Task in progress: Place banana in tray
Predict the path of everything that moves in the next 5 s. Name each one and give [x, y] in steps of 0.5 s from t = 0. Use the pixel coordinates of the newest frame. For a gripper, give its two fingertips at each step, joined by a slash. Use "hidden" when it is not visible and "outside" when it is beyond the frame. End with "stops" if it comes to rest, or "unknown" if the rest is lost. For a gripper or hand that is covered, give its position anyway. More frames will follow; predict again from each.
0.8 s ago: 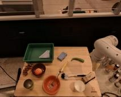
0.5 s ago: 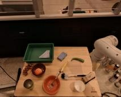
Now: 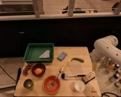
robot's right gripper: [95, 71]/[91, 57] [95, 71]/[91, 57] [90, 70]/[87, 56] [87, 68]/[84, 55] [84, 66]/[80, 54] [81, 64]/[77, 53] [77, 65]/[73, 53] [75, 66]/[71, 55] [74, 67]/[69, 57] [74, 69]/[69, 59] [74, 70]/[69, 60]

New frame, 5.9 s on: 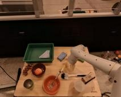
yellow banana: [64, 67] [64, 66] [64, 64] [64, 63] [63, 62] [63, 61] [63, 60] [62, 59] [61, 58] [59, 58] [57, 57]
robot's right gripper: [71, 71]/[65, 61] [69, 72]/[63, 63] [67, 70]/[64, 66] [65, 68]/[64, 67] [66, 66]/[66, 66] [67, 64]/[67, 63] [67, 61]/[66, 61] [63, 59]/[62, 58] [59, 57]/[59, 57] [56, 56]/[56, 55] [54, 55]/[53, 54]

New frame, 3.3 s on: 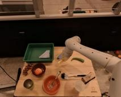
yellow banana: [63, 59] [61, 59] [60, 58] [58, 57] [56, 57] [55, 56] [53, 55] [51, 55] [50, 54] [48, 53] [47, 53]
robot's right gripper: [64, 60]/[63, 59] [60, 58]/[60, 57] [58, 56]/[57, 56] [55, 55]/[55, 55] [53, 54]/[53, 53] [50, 53]/[50, 53] [49, 53]/[48, 52] stops

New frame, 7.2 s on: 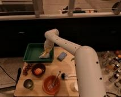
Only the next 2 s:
yellow banana: [45, 52] [48, 53] [51, 53] stops
robot's right gripper: [51, 55]/[43, 48] [50, 55]/[42, 48] [50, 54]/[41, 47] [50, 53]/[41, 46] [50, 53]/[41, 46]

